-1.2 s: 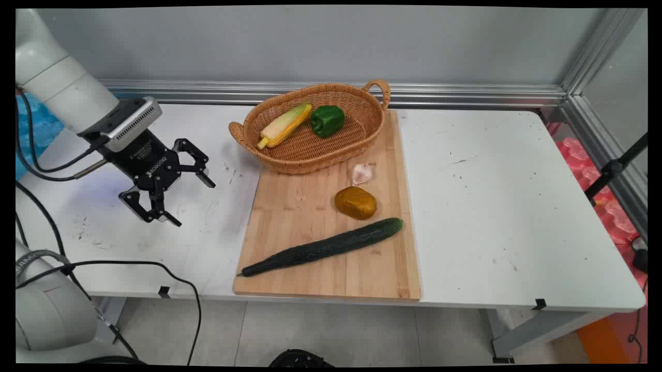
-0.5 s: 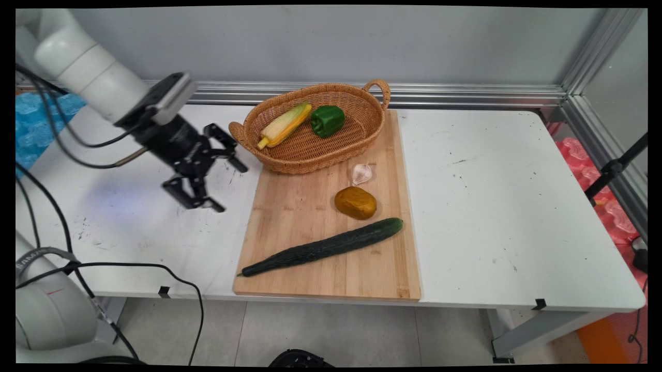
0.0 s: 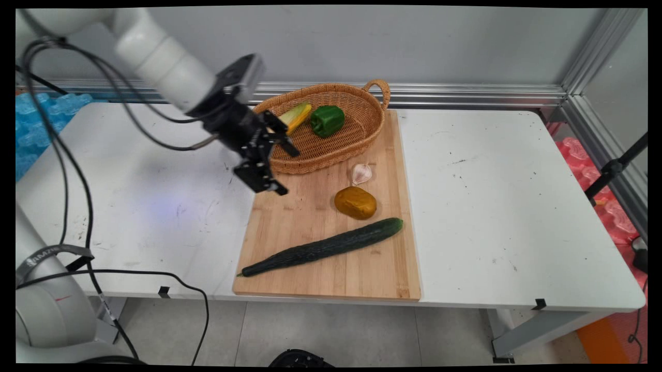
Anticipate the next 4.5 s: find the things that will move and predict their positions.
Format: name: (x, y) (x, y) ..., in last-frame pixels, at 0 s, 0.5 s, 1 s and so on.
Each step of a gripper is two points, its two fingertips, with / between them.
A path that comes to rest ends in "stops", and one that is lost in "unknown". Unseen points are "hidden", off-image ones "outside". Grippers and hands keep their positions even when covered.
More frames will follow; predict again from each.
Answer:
brown potato: (355, 203) (355, 203) (355, 203) (355, 202) (355, 198) (347, 175) (333, 136) (311, 119) (299, 127) (297, 135)
black two-finger gripper: (287, 193)/(298, 155) (310, 200)/(322, 164) (333, 207)/(345, 174) (350, 211)/(361, 181) (352, 208)/(359, 183) (343, 186)/(349, 161) (333, 147)/(336, 123) (314, 128)/(311, 108) (304, 134)/(299, 115) (301, 143)/(297, 124)

